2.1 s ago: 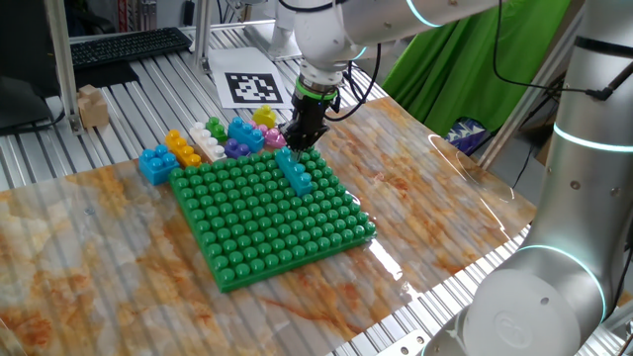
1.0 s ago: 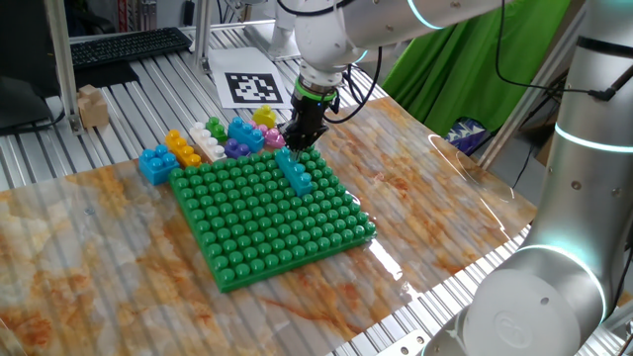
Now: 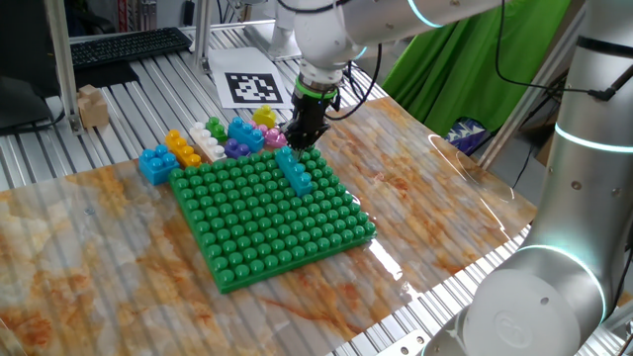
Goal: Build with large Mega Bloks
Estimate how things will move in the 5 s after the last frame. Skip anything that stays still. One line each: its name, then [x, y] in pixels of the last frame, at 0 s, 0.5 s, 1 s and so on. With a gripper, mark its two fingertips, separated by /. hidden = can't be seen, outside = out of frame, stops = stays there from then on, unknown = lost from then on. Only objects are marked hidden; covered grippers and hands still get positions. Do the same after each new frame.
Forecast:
gripper: [296, 155]/[296, 155] [298, 153]/[298, 153] [293, 157]/[293, 157] [296, 153]/[296, 153] [305, 144]/[305, 144] [312, 139]/[312, 139] [319, 136]/[319, 136] [318, 135]/[318, 135] [314, 136]/[314, 136] [296, 140]/[303, 138] [279, 137]/[289, 134]

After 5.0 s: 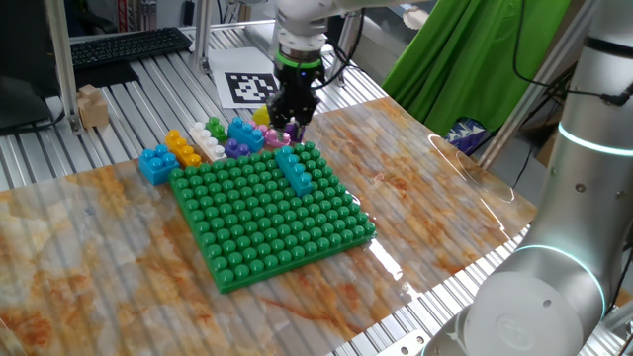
gripper: [283, 138]/[291, 136] [262, 129]/[283, 124] [251, 129]/[271, 123] [243, 126]/[262, 120] [244, 125]/[261, 121] [248, 124]/[256, 122] [253, 124]/[253, 124] [253, 124]/[253, 124] [243, 128]/[252, 125] [238, 132]/[256, 125] [235, 134]/[253, 127]

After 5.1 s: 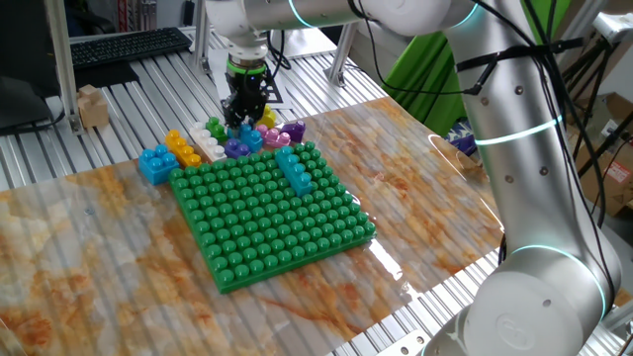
blue three-stud block: [245, 134] [245, 136] [246, 133] [250, 128] [254, 131] [260, 144] [262, 157] [264, 165] [266, 171] stops
gripper: [236, 136]/[251, 130] [240, 134]/[248, 131] [241, 129]/[251, 126] [246, 124]/[255, 121] [248, 126]/[258, 123] [253, 140]/[264, 137] [255, 153]/[266, 151] [257, 160]/[268, 158] [259, 163]/[270, 161] [261, 167]/[272, 165] [261, 168]/[272, 166]

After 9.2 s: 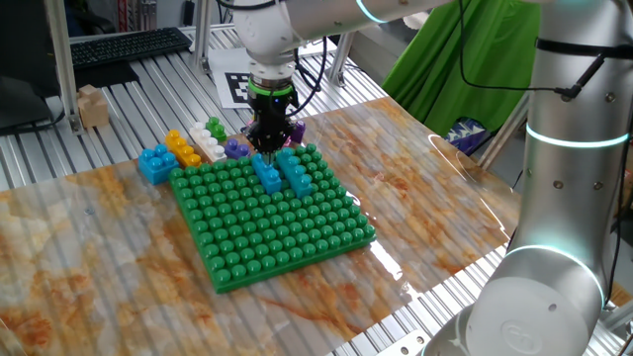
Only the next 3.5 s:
gripper: [268, 161]/[268, 161] [270, 160]/[270, 160] [270, 161]/[270, 161] [270, 158]/[270, 158] [265, 162]/[265, 162] [266, 159]/[266, 159] [269, 155]/[269, 155] [272, 142]/[272, 142]

